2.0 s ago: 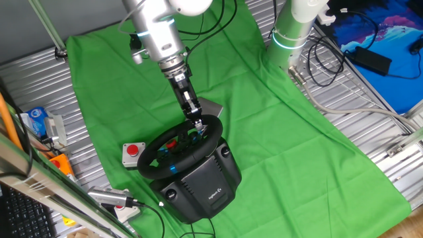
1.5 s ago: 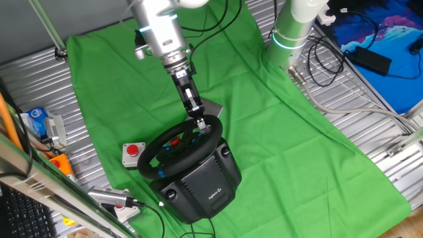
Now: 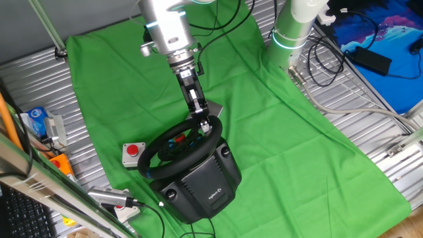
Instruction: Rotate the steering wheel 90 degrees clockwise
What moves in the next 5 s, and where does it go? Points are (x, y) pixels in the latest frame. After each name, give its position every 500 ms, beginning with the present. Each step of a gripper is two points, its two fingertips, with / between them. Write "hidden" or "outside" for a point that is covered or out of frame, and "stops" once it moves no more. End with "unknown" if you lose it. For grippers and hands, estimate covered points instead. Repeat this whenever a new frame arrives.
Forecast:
gripper: (208, 133)/(208, 133) (206, 134)/(206, 134) (205, 133)/(205, 133) (205, 133)/(205, 133) (204, 133)/(204, 133) (202, 131)/(202, 131) (198, 130)/(198, 130) (189, 125)/(189, 125) (178, 120)/(178, 120) (174, 119)/(174, 119) (174, 119)/(174, 119)

